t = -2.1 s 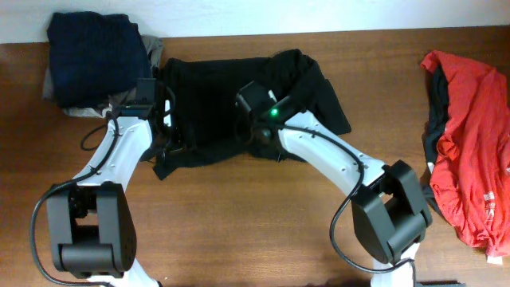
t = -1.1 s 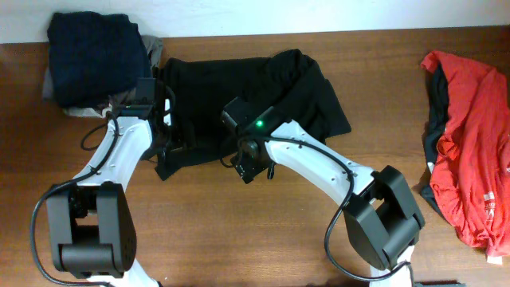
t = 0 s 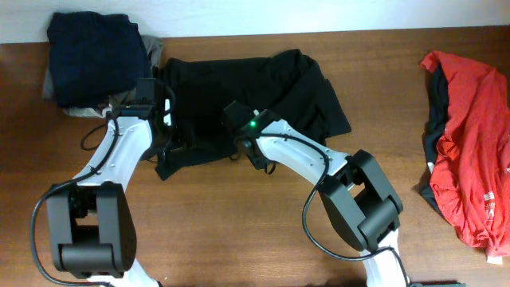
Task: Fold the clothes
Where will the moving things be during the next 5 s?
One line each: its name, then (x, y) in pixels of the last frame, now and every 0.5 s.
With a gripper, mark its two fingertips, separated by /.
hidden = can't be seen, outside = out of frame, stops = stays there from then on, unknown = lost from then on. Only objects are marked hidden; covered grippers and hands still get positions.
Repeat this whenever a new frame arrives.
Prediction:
robot's left gripper: (157, 151)/(192, 142) (157, 152)/(192, 143) (157, 154)/(192, 145) (157, 156)/(192, 147) (158, 152)/(192, 144) (150, 145)/(186, 137) stops
robot's right gripper: (275, 149)/(276, 149) (289, 150)/(289, 150) (274, 171)/(301, 157) (270, 171)/(307, 157) (325, 126)/(366, 137) (317, 148)/(352, 169) (293, 176)/(323, 199) (280, 183)/(311, 204) (283, 191)/(310, 210) (278, 194)/(302, 213) (285, 200)/(295, 208)

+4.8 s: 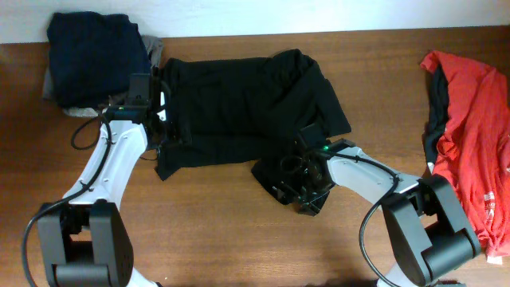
black shirt: (249, 116) (250, 116) (252, 116) (255, 118) (258, 121) (258, 122) (258, 122) (263, 118) (276, 110) (280, 113) (277, 123)
robot's left gripper: (150, 143)/(186, 135) (150, 143)/(186, 135) (156, 152)/(189, 144) (159, 171)/(192, 162) (167, 187)/(199, 177) (173, 194)/(203, 184) (180, 188)/(198, 182) (187, 187)/(187, 187) (171, 143)/(171, 143) (151, 86)/(151, 86) (128, 79)/(128, 79)
robot's right gripper: (280, 198)/(298, 211) (298, 201)/(298, 201) (310, 199)/(310, 199) (343, 188)/(343, 189) (348, 183)/(349, 183) (349, 184)/(349, 184) (349, 184)/(349, 184) (349, 184)/(349, 185) (389, 146)/(389, 146) (423, 115)/(423, 115) (443, 97)/(443, 98)

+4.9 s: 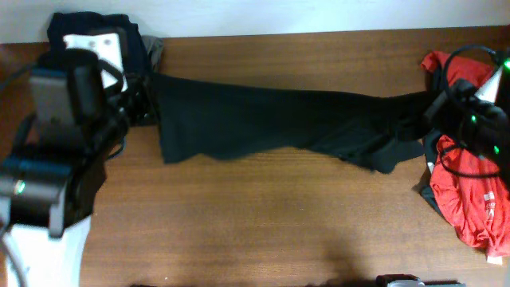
black shirt: (280, 123) (265, 124) (266, 54) (282, 58) (277, 90) (276, 100) (280, 109) (281, 112) (281, 112) (281, 113) (283, 122)
robot's left gripper: (137, 79)/(137, 79) (104, 36)/(104, 36) outside (143, 47)/(143, 47) (178, 124)/(178, 124) (169, 149)/(169, 149) (161, 148)/(161, 148) (166, 145)/(166, 145) (166, 138)/(166, 138) (164, 152)/(164, 152) (178, 160)/(178, 160)
robot's right gripper: (439, 101)/(440, 101) (457, 49)/(458, 49) outside (405, 50)/(405, 50) (361, 138)/(362, 138) (375, 156)/(375, 156) (386, 160)/(386, 160) (383, 160)/(384, 161) (379, 152)/(380, 152) (384, 163)/(385, 163) (376, 177)/(378, 178)

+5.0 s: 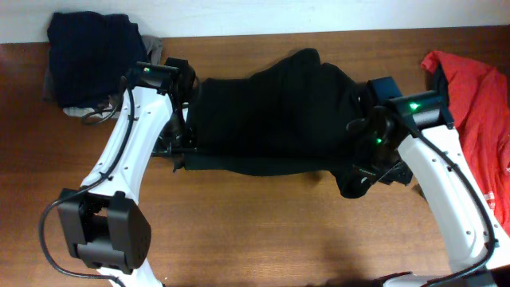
robot's left gripper: (178, 160)/(178, 160) (175, 159)/(175, 159) (179, 159)/(179, 159) (182, 148)/(182, 148) (186, 141)/(186, 141) (170, 145)/(196, 143) (170, 139)/(196, 137) (194, 151)/(202, 150) (204, 147)/(212, 146) (205, 152)/(213, 152) (206, 153)/(213, 153)
robot's right gripper: (376, 177)/(378, 178) (371, 178)/(374, 179) (366, 163)/(370, 165) (357, 154)/(361, 156) (358, 142)/(366, 145) (348, 132)/(385, 146) (347, 127)/(386, 140) (344, 144)/(360, 149) (346, 140)/(364, 149) (343, 140)/(359, 148) (348, 131)/(349, 131)

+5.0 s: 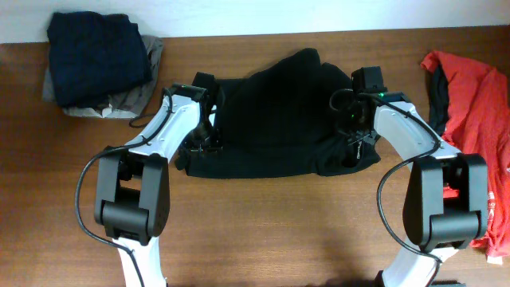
robot's left gripper: (206, 153)/(213, 153) (206, 148)/(214, 148) (196, 142)/(209, 142) (177, 147)/(192, 148) (226, 155)/(226, 155) (225, 163)/(225, 163) (205, 163)/(205, 163) (187, 168)/(187, 168) (161, 157)/(162, 157) (147, 113)/(175, 105) (164, 76)/(197, 70)
robot's right gripper: (348, 131)/(349, 131) (359, 116)/(359, 116) (353, 111)/(379, 126) (355, 114)/(391, 129) (349, 133)/(349, 133) (345, 146)/(345, 146) (345, 146)/(345, 146) (350, 147)/(350, 147) (367, 149)/(367, 149) (354, 75)/(392, 88) (326, 35)/(357, 43)

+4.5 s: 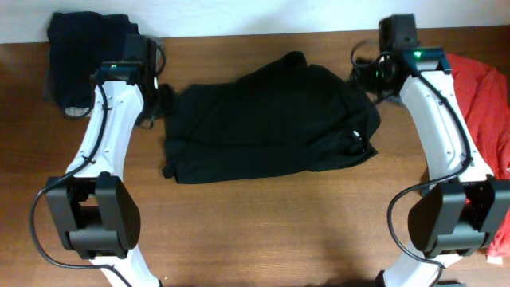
robot's left gripper: (147, 113)/(175, 105) (164, 76)/(197, 70) (176, 91)/(206, 86) (183, 91)/(201, 89) (192, 92)/(192, 92) (186, 89)/(186, 89) (183, 106)/(183, 106) stops
robot's right gripper: (354, 75)/(392, 88) (326, 35)/(357, 43) (317, 55)/(345, 65) (316, 59)/(344, 69) (315, 62)/(344, 72) (316, 55)/(344, 65) (316, 43)/(344, 52) (286, 44)/(314, 49) (282, 52)/(311, 59) (281, 59)/(309, 67) (276, 63)/(305, 69)

